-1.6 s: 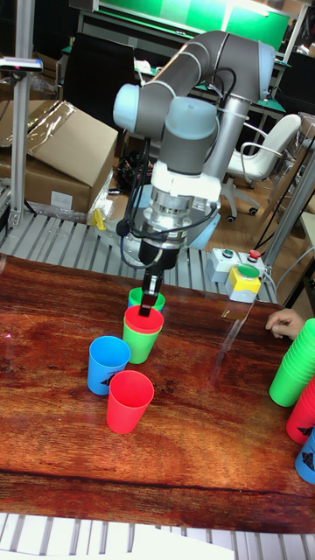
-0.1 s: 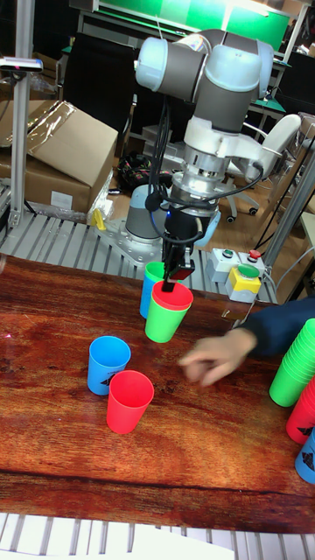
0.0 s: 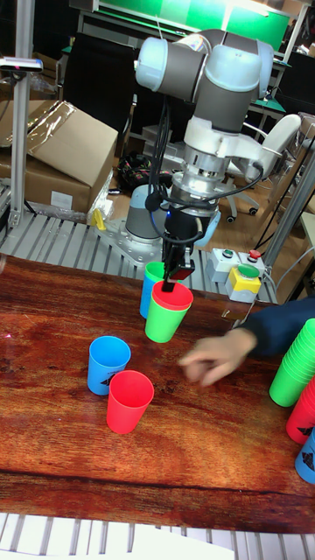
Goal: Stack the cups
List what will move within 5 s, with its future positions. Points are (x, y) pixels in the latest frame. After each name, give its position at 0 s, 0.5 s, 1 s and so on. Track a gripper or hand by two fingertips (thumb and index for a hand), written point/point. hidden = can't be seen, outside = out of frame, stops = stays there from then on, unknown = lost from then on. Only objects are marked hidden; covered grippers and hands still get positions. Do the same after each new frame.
red cup: (169, 308) (177, 309) (185, 309) (183, 309) (181, 311) (180, 312) (181, 308) (182, 303) (177, 307) (172, 312) (167, 317)
green cup: (167, 314) (175, 314) (183, 315) (181, 315) (180, 317) (179, 318) (179, 313) (180, 309) (175, 313) (170, 318) (165, 323)
green cup: (159, 287) (169, 288) (178, 288) (177, 288) (176, 291) (175, 291) (170, 287) (165, 282) (153, 288) (144, 294) (135, 300)
blue cup: (158, 293) (168, 294) (177, 294) (176, 294) (175, 297) (173, 297) (168, 293) (163, 288) (152, 294) (143, 300) (134, 306)
red cup: (128, 402) (137, 388) (145, 375) (147, 374) stops
gripper: (167, 291)/(166, 287) (175, 291)/(174, 287) (183, 292)/(182, 288) (182, 291)/(181, 287) (181, 293)/(180, 290) (180, 294)/(179, 290) (178, 289)/(176, 285) (177, 284)/(174, 281) (168, 288)/(165, 285) (162, 293)/(157, 290) (155, 298)/(150, 295)
hand: (204, 384)/(180, 363) (186, 379)/(170, 366) (167, 374)/(160, 370) (170, 371)/(164, 367) (191, 369)/(184, 366) (209, 365)/(202, 362) (236, 348)/(232, 344) (263, 332)/(262, 325) (264, 331)/(262, 324) stops

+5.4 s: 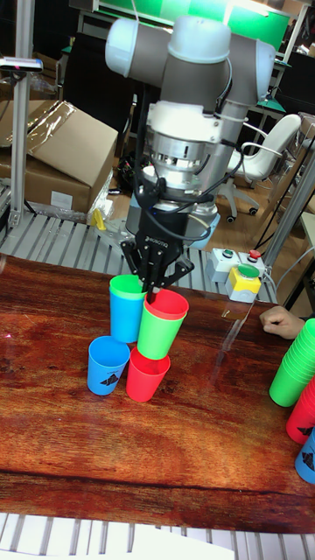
red cup: (163, 321) (161, 323) (158, 325) (156, 327) (155, 328) (156, 327) (157, 325) (159, 323) (161, 317) (163, 312) (161, 309)
green cup: (161, 327) (159, 329) (157, 331) (155, 333) (154, 334) (155, 333) (156, 331) (157, 328) (160, 323) (162, 317) (160, 314)
green cup: (127, 305) (124, 308) (121, 310) (118, 313) (118, 315) (119, 314) (120, 313) (122, 310) (126, 304) (129, 297) (130, 293)
blue cup: (127, 311) (124, 314) (121, 317) (118, 319) (118, 321) (119, 320) (120, 319) (122, 315) (126, 309) (130, 303) (130, 299)
gripper: (150, 302)/(144, 300) (147, 304)/(141, 302) (143, 306)/(138, 304) (140, 309)/(134, 307) (140, 311)/(134, 308) (141, 310)/(135, 307) (142, 309)/(136, 306) (143, 306)/(137, 304) (146, 302)/(140, 299) (148, 298)/(143, 295) (148, 295)/(143, 292)
hand: (265, 329)/(262, 323) (265, 327)/(263, 323) (266, 326)/(263, 322) (267, 325)/(263, 321) (267, 325)/(263, 321) (276, 321)/(271, 315) (285, 316)/(278, 310) (292, 314)/(284, 306) (296, 316)/(289, 307) (301, 317)/(294, 308) (295, 327)/(288, 318)

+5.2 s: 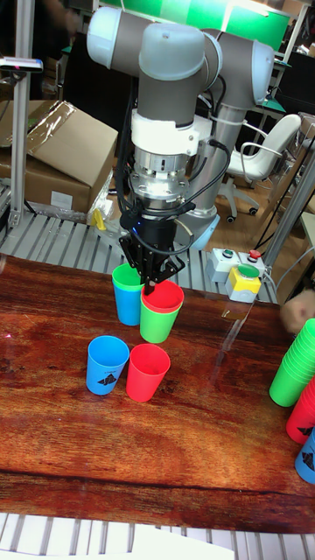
red cup: (160, 308) (154, 308) (151, 312) (154, 322) (156, 326) (158, 330) (159, 331) (160, 332) (159, 333) (157, 335) (154, 337)
green cup: (159, 313) (153, 314) (150, 318) (152, 328) (154, 332) (156, 335) (157, 337) (158, 338) (157, 339) (155, 341) (152, 343)
green cup: (130, 291) (122, 291) (117, 295) (118, 305) (119, 309) (120, 313) (120, 315) (121, 315) (121, 316) (118, 319) (116, 321)
blue cup: (130, 297) (122, 297) (117, 301) (117, 311) (118, 315) (119, 319) (120, 321) (121, 321) (121, 322) (118, 325) (115, 327)
red cup: (147, 373) (147, 373) (147, 373) (147, 373) (147, 373) (147, 373) (147, 373) (146, 374) (146, 374) (145, 376) (143, 378)
gripper: (147, 294)/(142, 291) (140, 295)/(135, 292) (137, 299)/(131, 296) (139, 308)/(133, 305) (141, 311)/(135, 309) (143, 315)/(137, 312) (144, 316)/(138, 314) (145, 317)/(138, 315) (145, 318)/(138, 316) (141, 321)/(135, 318) (138, 323)/(132, 320)
hand: (292, 332)/(284, 322) (292, 326)/(286, 327) (293, 322)/(288, 331) (294, 321)/(292, 332) (294, 320)/(293, 331) (294, 320)/(293, 331) (271, 333)/(267, 341) (214, 364)/(202, 364) (186, 379)/(171, 375) (220, 360)/(208, 358) (255, 340)/(246, 342)

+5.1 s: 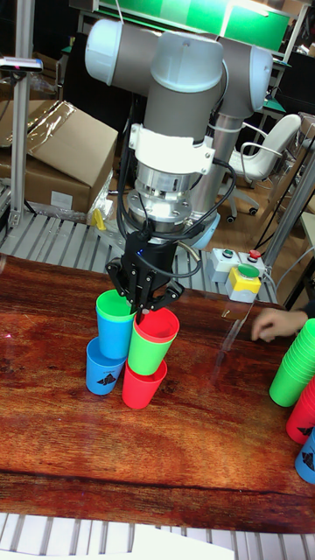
red cup: (154, 338) (154, 339) (154, 340) (154, 341) (154, 342) (153, 342) (153, 342) (153, 342) (154, 342) (154, 348) (153, 371)
green cup: (152, 343) (152, 345) (152, 346) (152, 347) (152, 348) (152, 348) (152, 347) (152, 347) (152, 347) (152, 353) (151, 376)
green cup: (115, 321) (115, 323) (115, 325) (115, 326) (116, 327) (115, 327) (114, 326) (114, 327) (114, 327) (112, 332) (95, 353)
blue cup: (115, 327) (115, 329) (115, 331) (115, 332) (116, 333) (115, 333) (115, 332) (115, 332) (115, 332) (112, 337) (95, 357)
blue cup with black logo: (105, 365) (105, 365) (105, 365) (106, 365) (107, 365) (107, 365) (107, 365) (107, 364) (108, 364) (106, 364) (96, 364)
red cup: (143, 379) (143, 379) (144, 379) (145, 379) (146, 380) (146, 380) (146, 380) (146, 380) (147, 380) (147, 380) (150, 381)
gripper: (138, 323)/(131, 321) (138, 325)/(131, 323) (138, 327)/(131, 324) (138, 328)/(132, 325) stops

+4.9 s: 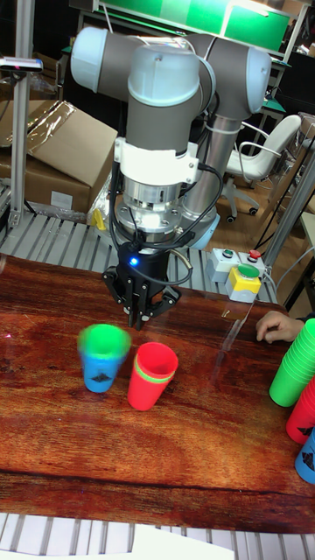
green cup: (103, 351) (60, 359) (34, 364) (34, 364) (34, 364) (34, 364) (34, 364) (34, 364) (40, 363) (66, 356) (91, 343)
blue cup: (102, 356) (64, 361) (40, 365) (40, 364) (40, 364) (40, 364) (40, 364) (40, 364) (46, 363) (71, 355) (94, 344)
blue cup with black logo: (101, 364) (77, 367) (62, 369) (62, 368) (62, 368) (62, 368) (62, 368) (62, 368) (67, 366) (88, 355) (103, 345)
gripper: (138, 330)/(130, 326) (136, 331)/(128, 327) (130, 331)/(123, 328) (106, 329)/(101, 328) (82, 326)/(79, 328) (64, 323)/(61, 327) (55, 321)/(51, 323) (37, 330)/(33, 333) (20, 340)/(17, 343) (18, 338)/(15, 341) (19, 331)/(16, 334)
hand: (266, 338)/(259, 340) (266, 339)/(259, 340) (257, 340)/(249, 340) (215, 343)/(199, 339) (172, 346)/(149, 338) (140, 349)/(112, 336) (122, 352)/(94, 335) (94, 363)/(67, 338) (75, 372)/(48, 341) (99, 366)/(69, 337) (114, 361)/(84, 333)

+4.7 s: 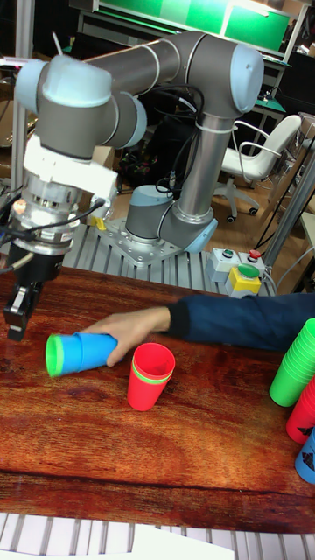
green cup: (76, 353) (101, 335) (115, 325) (115, 325) (115, 325) (115, 325) (115, 325) (115, 325) (115, 325) (115, 323) (114, 321)
blue cup: (82, 352) (102, 338) (114, 329) (114, 329) (114, 329) (114, 329) (114, 329) (114, 329) (114, 329) (114, 328) (112, 325)
blue cup with black logo: (96, 351) (107, 340) (113, 334) (113, 334) (113, 334) (113, 334) (113, 334) (113, 334) (113, 334) (112, 333) (111, 330)
gripper: (17, 337)/(14, 341) (20, 327)/(17, 330) (35, 319)/(31, 321) (66, 313)/(62, 315) (97, 306)/(94, 309) (106, 306)/(100, 313) (111, 308)/(101, 323) (115, 310)/(102, 331) (116, 319)/(104, 340) (114, 321)/(104, 339) (111, 322)/(104, 333)
hand: (109, 364)/(78, 335) (117, 359)/(88, 331) (137, 354)/(113, 331) (175, 351)/(158, 337) (212, 347)/(204, 343) (220, 347)/(213, 344) stops

